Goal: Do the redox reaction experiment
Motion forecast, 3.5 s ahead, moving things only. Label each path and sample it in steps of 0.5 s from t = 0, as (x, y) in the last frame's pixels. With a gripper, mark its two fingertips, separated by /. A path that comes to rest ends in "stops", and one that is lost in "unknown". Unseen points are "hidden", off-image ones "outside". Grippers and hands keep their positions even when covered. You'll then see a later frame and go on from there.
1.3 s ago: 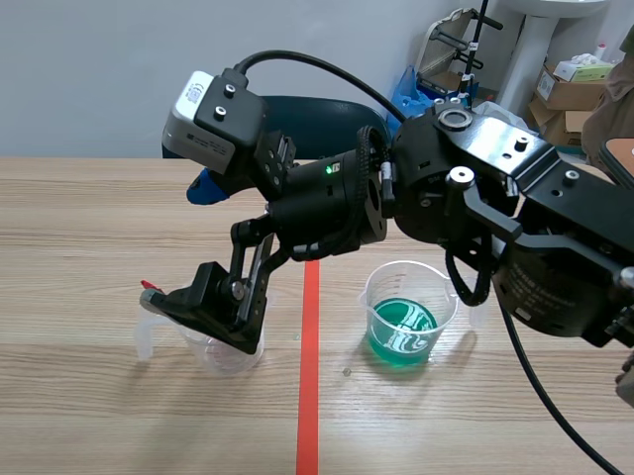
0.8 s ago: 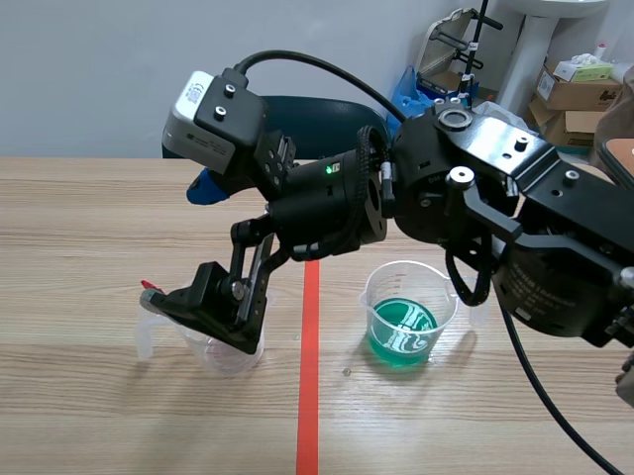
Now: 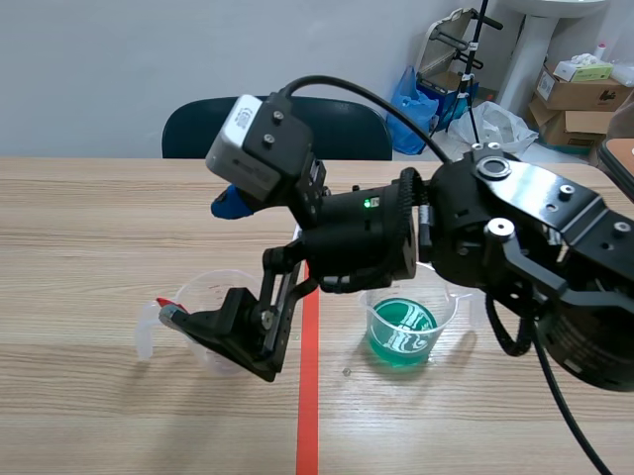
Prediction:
robot's left gripper: outside outside outside outside outside outside outside/(27, 459) outside/(21, 380)
robot's right gripper: (172, 302)/(220, 206) (233, 295)/(299, 179) (391, 259)/(473, 150) (450, 228)/(560, 121) (446, 233)/(556, 125) stops

